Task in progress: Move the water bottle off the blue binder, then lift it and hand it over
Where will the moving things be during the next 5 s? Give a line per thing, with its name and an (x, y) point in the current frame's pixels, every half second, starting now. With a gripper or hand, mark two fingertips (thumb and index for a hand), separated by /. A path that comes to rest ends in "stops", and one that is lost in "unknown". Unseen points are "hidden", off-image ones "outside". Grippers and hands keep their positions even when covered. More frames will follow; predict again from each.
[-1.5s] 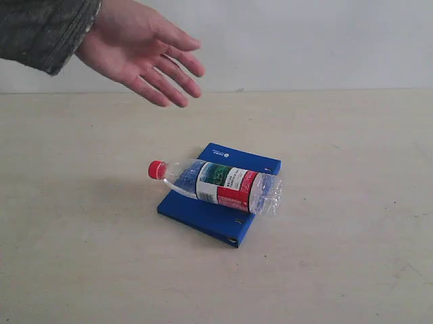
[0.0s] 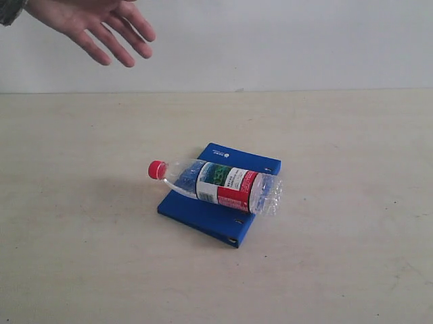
clear water bottle with red cap: (216, 185) (216, 185) (216, 185) (217, 184) (217, 183) (219, 181) (235, 170) (281, 141) (339, 103) (375, 76) (425, 163)
human hand: (143, 0)/(153, 38) (146, 0)/(157, 36) (148, 0)/(161, 35) (148, 0)/(161, 33) (145, 0)/(158, 32) (143, 0)/(155, 31) (138, 0)/(151, 29) (128, 0)/(142, 26) (124, 0)/(138, 28) (131, 0)/(145, 32) (132, 0)/(147, 38)
robot's right gripper: outside (372, 172)/(372, 172) (262, 183)/(290, 143) (238, 186)/(261, 144) (213, 184)/(235, 148) (203, 199)/(225, 167) (205, 191)/(224, 168) (268, 137)/(294, 127) (309, 102)/(340, 91) (344, 77)/(383, 58) (418, 164)/outside

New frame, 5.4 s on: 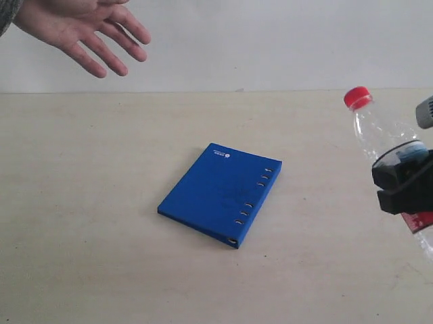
clear water bottle with red cap: (405, 181) (359, 207) (373, 220) (364, 179) hidden hidden hidden (420, 240) (406, 250) stops
human hand: (133, 0)/(148, 40) (134, 0)/(148, 44) (150, 0)/(164, 51) (145, 5)/(158, 57) (148, 10)/(160, 64) (150, 10)/(162, 64) (143, 14)/(155, 65) (137, 16)/(150, 65) (139, 18)/(151, 67) (139, 20)/(151, 69) (141, 23)/(153, 73)
robot's right gripper: (377, 175)/(417, 161) (328, 209)/(358, 188) (345, 222)/(377, 205) (331, 183)/(364, 167) outside outside outside (398, 235)/outside (383, 244)/(423, 243) (376, 233)/(422, 230) (343, 175)/(384, 173)

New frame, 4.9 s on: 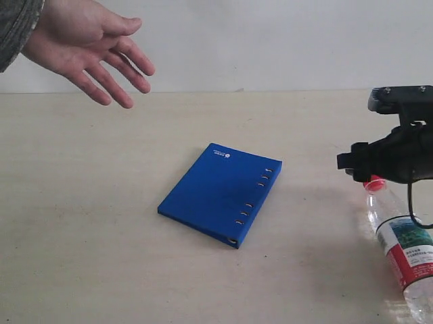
clear water bottle with red cap: (405, 249) (398, 251) (396, 227) (405, 155) (405, 146) (411, 144) (409, 146) stops
human hand: (140, 22)/(152, 72) (143, 26)/(155, 76) (135, 35)/(146, 84) (136, 38)/(147, 86) (141, 36)/(152, 86) (149, 26)/(161, 78) (152, 26)/(163, 78) (146, 24)/(158, 76) (137, 21)/(150, 71) (130, 19)/(145, 69) (124, 11)/(140, 60)
robot's right gripper: (348, 170)/(390, 169) (351, 186)/(371, 186) (356, 153)/(376, 152) (399, 78)/(424, 75) (401, 77)/(426, 73) (408, 75)/(432, 70) (416, 70)/outside outside (316, 32)/(337, 26) (307, 65)/(326, 55) (302, 99)/(317, 87)

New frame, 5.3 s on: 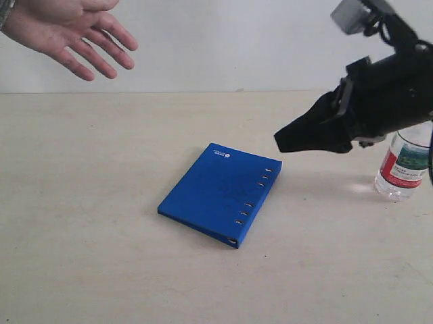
blue ring binder: (220, 194) (220, 194) (220, 194) (220, 194) (220, 194) (220, 194) (220, 194) (220, 194) (219, 194) (196, 213) (193, 215)
human hand: (118, 1)/(135, 48) (123, 0)/(139, 17) (125, 0)/(140, 7) (126, 0)/(141, 10) (127, 0)/(142, 10) (126, 0)/(141, 10) (126, 0)/(140, 10) (126, 0)/(141, 9) (118, 0)/(133, 26) (118, 0)/(133, 29) (118, 0)/(133, 31)
robot's left gripper: outside outside (77, 210)/(79, 209) (88, 223)/(90, 222) (107, 245)/(109, 243) (106, 229)/(125, 213) (127, 201)/(142, 183) (125, 190)/(141, 173) (125, 190)/(141, 174) (126, 192)/(141, 176) (133, 214)/(148, 199)
robot's right gripper: (276, 143)/(289, 135) (254, 165)/(270, 154) (276, 136)/(295, 127) (285, 163)/(304, 154) (284, 169)/(303, 162) (281, 176)/(306, 166) (268, 165)/(300, 155) (255, 147)/(284, 140) (245, 159)/(271, 153) (219, 180)/(241, 176) (216, 181)/(238, 178)

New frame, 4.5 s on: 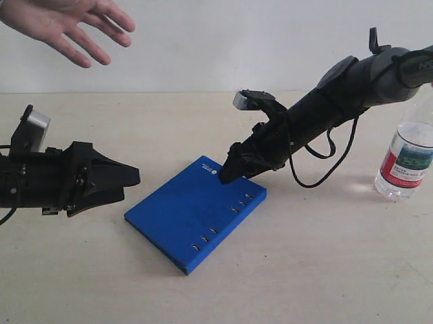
human hand: (118, 0)/(133, 29) (118, 0)/(133, 31) (118, 0)/(134, 34) (117, 0)/(133, 35) (116, 0)/(131, 36) (116, 0)/(131, 36) (117, 0)/(131, 37) stops
robot's left gripper: (126, 192)/(141, 176) (133, 214)/(148, 199) (130, 208)/(146, 196) (115, 214)/(135, 205) (115, 214)/(135, 205) (115, 214)/(135, 205) (115, 214)/(135, 205) (115, 214)/(135, 205) (115, 214)/(135, 205) (108, 215)/(129, 206) (112, 209)/(133, 200)
robot's right gripper: (219, 180)/(241, 176) (216, 181)/(238, 178) (238, 158)/(265, 155) (247, 184)/(274, 178) (247, 179)/(274, 173) (252, 121)/(280, 111) (249, 142)/(265, 131) (262, 43)/(263, 43) (232, 55)/(233, 55) (229, 167)/(255, 165) (235, 192)/(260, 188)

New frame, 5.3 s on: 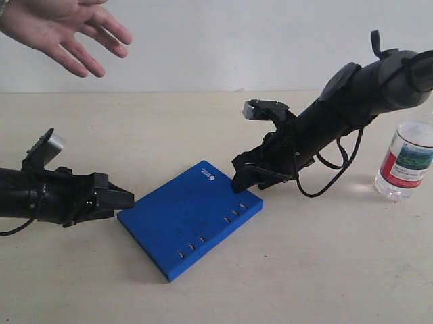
blue ring binder: (189, 218) (169, 225) (159, 212) (168, 198) (183, 207) (193, 217) (202, 225) stops
human hand: (108, 0)/(129, 41) (103, 0)/(125, 41) (101, 0)/(123, 40) (102, 0)/(123, 41) (102, 1)/(121, 43) (101, 1)/(119, 40) (99, 0)/(119, 39) (99, 0)/(119, 38) (98, 0)/(118, 37) (97, 0)/(117, 38) (96, 1)/(115, 40)
robot's left gripper: (116, 209)/(136, 200) (133, 222)/(149, 209) (133, 204)/(148, 196) (140, 200)/(153, 191) (143, 168)/(153, 162) (116, 206)/(137, 192) (124, 244)/(144, 226) (131, 249)/(149, 232) (132, 237)/(150, 222) stops
robot's right gripper: (232, 192)/(256, 189) (201, 205)/(217, 207) (195, 177)/(196, 177) (199, 157)/(199, 157) (224, 146)/(224, 146) (233, 198)/(257, 196) (244, 199)/(270, 194) (246, 217)/(271, 212) (221, 222)/(243, 221) (225, 218)/(247, 215) (233, 212)/(256, 208)

